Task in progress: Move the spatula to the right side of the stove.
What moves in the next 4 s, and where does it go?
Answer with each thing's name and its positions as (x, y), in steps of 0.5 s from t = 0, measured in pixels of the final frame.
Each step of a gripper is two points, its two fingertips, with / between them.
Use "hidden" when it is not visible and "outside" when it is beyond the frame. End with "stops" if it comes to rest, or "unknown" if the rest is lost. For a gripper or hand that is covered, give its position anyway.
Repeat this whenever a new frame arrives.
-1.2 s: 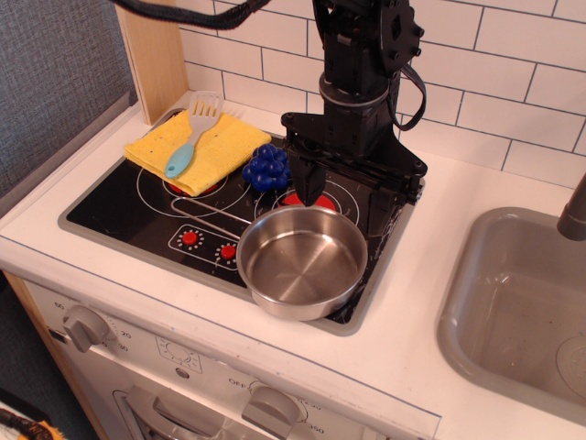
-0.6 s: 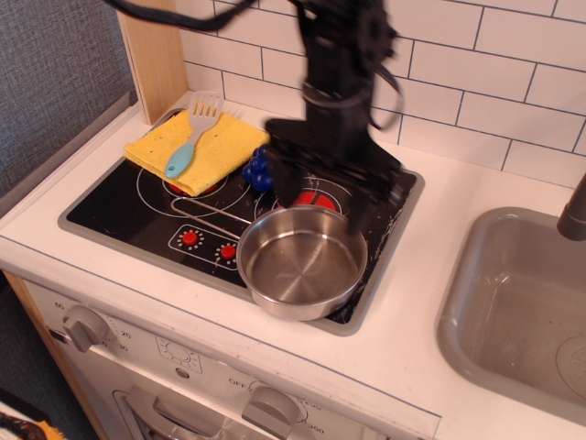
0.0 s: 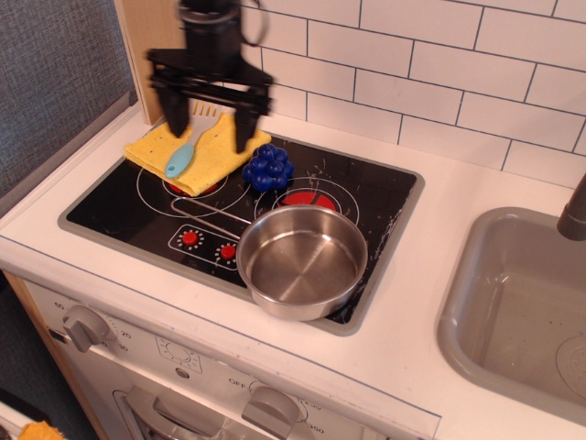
spatula with light blue handle: (194, 133) (194, 133) (194, 133) (193, 133) (194, 123) (251, 127) (342, 150) (380, 166) (383, 172)
black robot gripper: (178, 136)/(241, 152) (152, 153)/(211, 164) (148, 162)/(206, 171) (155, 168)/(196, 174) (168, 161)/(193, 165) (222, 164)/(248, 169) (307, 185)/(334, 194) (335, 195)/(374, 210) (323, 192)/(380, 213)

